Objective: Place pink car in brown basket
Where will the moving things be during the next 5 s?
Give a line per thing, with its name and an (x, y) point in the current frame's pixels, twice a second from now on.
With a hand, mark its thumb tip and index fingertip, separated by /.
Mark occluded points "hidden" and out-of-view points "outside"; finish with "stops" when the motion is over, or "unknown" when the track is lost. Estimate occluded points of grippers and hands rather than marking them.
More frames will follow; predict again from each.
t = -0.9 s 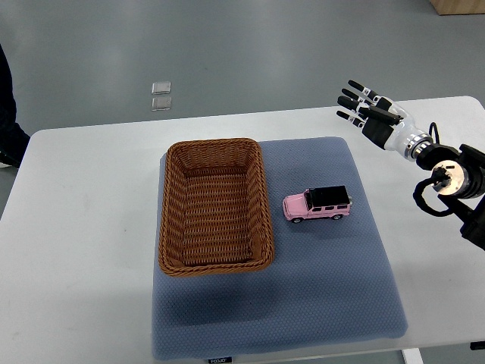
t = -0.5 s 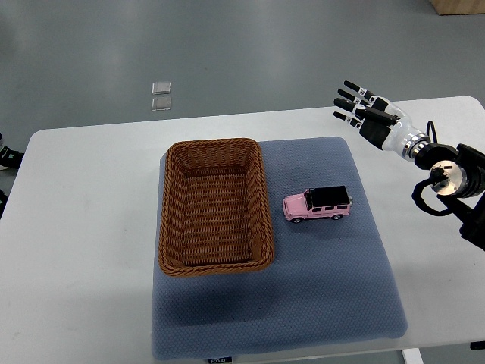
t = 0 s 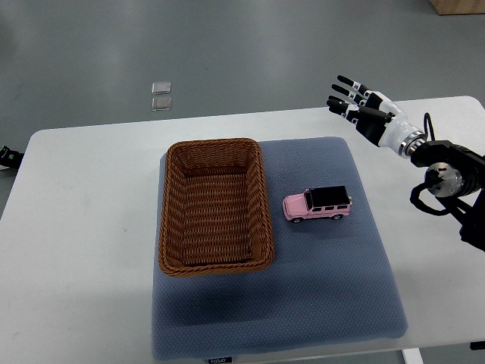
pink toy car: (318, 204) (318, 204) (318, 204) (318, 204) (318, 204) (318, 204) (315, 201) (304, 189) (281, 165) (254, 150) (208, 187)
black and white robot hand: (350, 114)/(338, 77) (339, 140)/(323, 94) (338, 172)/(310, 125) (341, 203)/(301, 162) (332, 214)/(297, 173) (324, 220)/(296, 186) (319, 215)/(296, 189) (309, 202)/(286, 177) (287, 180)/(264, 152) (260, 165)/(236, 136) (218, 199)/(194, 168)

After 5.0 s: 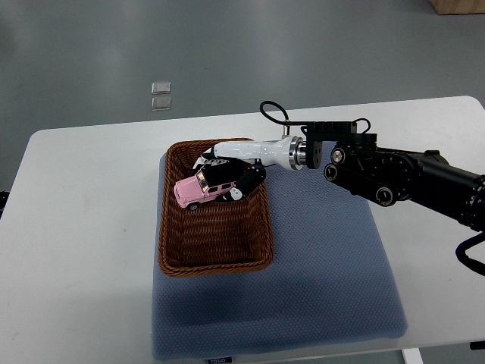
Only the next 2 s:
pink toy car: (208, 187) (208, 188) (212, 194) (215, 199) (214, 199)
black and white robot hand: (218, 199)/(194, 168) (218, 199)/(193, 169) (222, 199)/(189, 161) (234, 171)/(211, 122) (281, 132)/(270, 93)

